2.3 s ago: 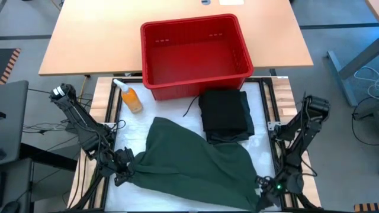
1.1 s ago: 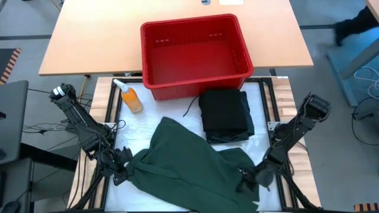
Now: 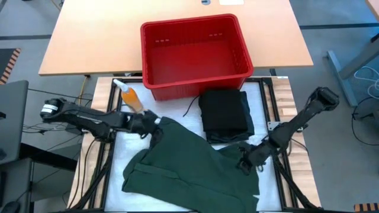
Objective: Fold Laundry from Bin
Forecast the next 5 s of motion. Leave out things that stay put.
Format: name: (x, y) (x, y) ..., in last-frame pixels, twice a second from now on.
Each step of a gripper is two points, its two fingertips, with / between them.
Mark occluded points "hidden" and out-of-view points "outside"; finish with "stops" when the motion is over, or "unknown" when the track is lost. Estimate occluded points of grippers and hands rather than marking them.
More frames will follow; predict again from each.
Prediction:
dark green shorts: (192, 172) (192, 172) (192, 172) (192, 172) (193, 168) (193, 164) (191, 169) (189, 174) (189, 176) stops
robot's left gripper: (158, 126)/(162, 129) (162, 128)/(165, 131) (165, 132)/(166, 133) (164, 134)/(164, 134) (154, 124)/(154, 124) (153, 118)/(153, 118) (152, 119)/(152, 119) (148, 137)/(148, 137) (141, 157)/(141, 157) (141, 172)/(142, 173) (142, 159)/(143, 163)
robot's right gripper: (236, 169)/(237, 166) (241, 149)/(244, 147) (236, 149)/(241, 145) (233, 147)/(234, 147) (243, 135)/(243, 135) (253, 126)/(254, 126) (252, 136)/(252, 135) (249, 172)/(249, 172) (246, 193)/(246, 193) (244, 199)/(246, 196) (236, 195)/(240, 189)

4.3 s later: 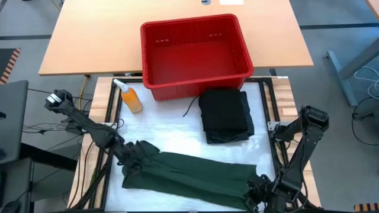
dark green shorts: (189, 177) (189, 177) (189, 177) (188, 171) (185, 160) (184, 156) (184, 156) (184, 156) (184, 156) (185, 157) (203, 163)
robot's left gripper: (142, 167)/(142, 167) (139, 170)/(139, 173) (155, 159)/(156, 162) (154, 155)/(155, 155) (150, 144)/(150, 144) (157, 133)/(157, 133) (176, 140)/(176, 144) (180, 150)/(181, 155) (182, 153)/(183, 158) (186, 154)/(187, 159) (200, 161)/(201, 166)
robot's right gripper: (245, 198)/(245, 197) (245, 201)/(249, 195) (228, 193)/(231, 188) (233, 174)/(235, 172) (237, 157)/(239, 155) (241, 164)/(244, 162) (240, 168)/(249, 165) (240, 167)/(248, 165) (237, 162)/(241, 161) (242, 165)/(242, 165) (255, 170)/(256, 169)

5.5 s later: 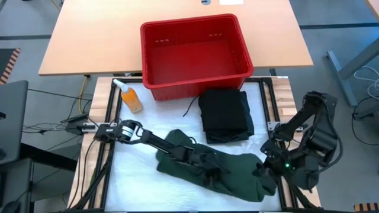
dark green shorts: (217, 169) (222, 168) (215, 165) (208, 162) (205, 161) (204, 161) (204, 161) (208, 163) (211, 165) (217, 169) (217, 169)
robot's left gripper: (219, 171)/(220, 177) (235, 165)/(235, 171) (186, 131)/(188, 138) (163, 115)/(166, 123) (162, 121)/(165, 128) (174, 130)/(177, 137) (201, 156)/(202, 163) (197, 155)/(199, 161) (198, 162)/(200, 168) (217, 173)/(218, 179) (217, 166)/(218, 172)
robot's right gripper: (253, 174)/(254, 174) (255, 168)/(255, 167) (228, 162)/(228, 162) (190, 159)/(190, 159) (182, 152)/(186, 148) (217, 159)/(222, 152) (232, 169)/(239, 166) (227, 173)/(234, 170) (229, 169)/(229, 169) (228, 173)/(228, 172) (233, 177)/(234, 176)

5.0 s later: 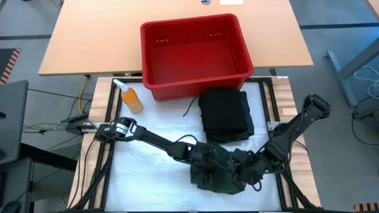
dark green shorts: (217, 169) (219, 171) (222, 173) (220, 175) (217, 175) (216, 175) (215, 175) (214, 174) stops
robot's left gripper: (217, 166)/(218, 172) (226, 161)/(225, 168) (234, 165)/(234, 171) (214, 147)/(213, 154) (184, 134)/(185, 140) (189, 143)/(189, 150) (220, 163)/(218, 170) (214, 164)/(213, 170) (209, 157)/(208, 164) (200, 162)/(202, 165) (190, 162)/(195, 165)
robot's right gripper: (233, 177)/(234, 176) (236, 177)/(236, 176) (242, 177)/(243, 176) (233, 175)/(234, 174) (211, 179)/(212, 177) (207, 173)/(211, 167) (227, 190)/(231, 186) (230, 197)/(235, 194) (231, 182)/(238, 178) (231, 178)/(239, 174) (230, 177)/(237, 174)

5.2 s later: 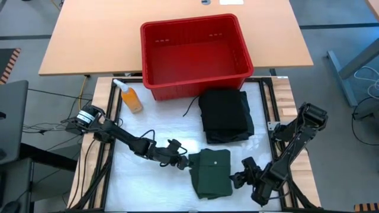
dark green shorts: (211, 174) (212, 174) (212, 174) (216, 176) (220, 164) (223, 147) (224, 126) (224, 111) (228, 111) stops
robot's left gripper: (188, 160)/(193, 163) (196, 165)/(201, 168) (198, 166)/(204, 171) (210, 174)/(215, 179) (215, 175)/(216, 176) (223, 161)/(223, 162) (220, 125)/(221, 126) (214, 108)/(215, 109) (217, 105)/(219, 106) (210, 100)/(214, 102) (225, 106)/(227, 111)
robot's right gripper: (228, 177)/(236, 174) (227, 176)/(234, 173) (223, 179)/(231, 176) (219, 178)/(226, 174) (224, 177)/(224, 177) (224, 166)/(225, 166) (224, 130)/(225, 129) (235, 110)/(236, 110) (238, 112)/(239, 111) (240, 112)/(241, 111) (239, 108)/(240, 108)

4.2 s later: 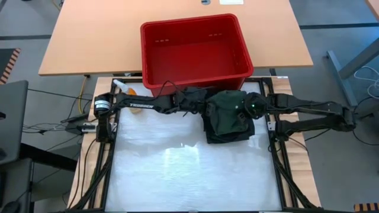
robot's left gripper: (216, 105)/(219, 106) (216, 95)/(218, 98) (227, 101)/(229, 106) (226, 97)/(228, 101) (224, 91)/(226, 94) (223, 98)/(225, 101) (219, 97)/(221, 100) (220, 93)/(222, 98) (218, 109)/(220, 113) (214, 116)/(215, 119) (216, 109)/(218, 113)
robot's right gripper: (240, 113)/(240, 112) (240, 111)/(241, 110) (238, 108)/(239, 107) (237, 108)/(239, 107) (241, 103)/(246, 96) (229, 104)/(232, 95) (225, 109)/(230, 102) (224, 109)/(229, 103) (224, 108)/(229, 102) (224, 109)/(229, 102) (223, 105)/(227, 98)

